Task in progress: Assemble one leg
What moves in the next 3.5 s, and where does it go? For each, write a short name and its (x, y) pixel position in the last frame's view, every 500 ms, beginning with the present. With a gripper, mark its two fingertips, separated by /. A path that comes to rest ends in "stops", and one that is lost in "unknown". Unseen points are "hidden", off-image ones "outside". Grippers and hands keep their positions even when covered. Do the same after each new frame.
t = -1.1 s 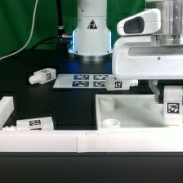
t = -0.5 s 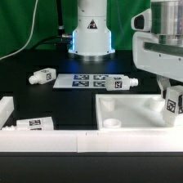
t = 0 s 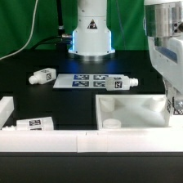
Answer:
white table leg with tags: (176, 107) (176, 107) (176, 107) (176, 107) (176, 107) (175, 106) (174, 106) (170, 106)
white square tabletop: (138, 114) (138, 114) (138, 114) (138, 113) (138, 113) (137, 113) (137, 112) (135, 111)
gripper: (173, 99)/(178, 104) (163, 99)/outside (162, 101)/outside (169, 104)/outside (170, 102)/outside (175, 102)/outside (177, 102)/(181, 107) (174, 103)/(172, 108)

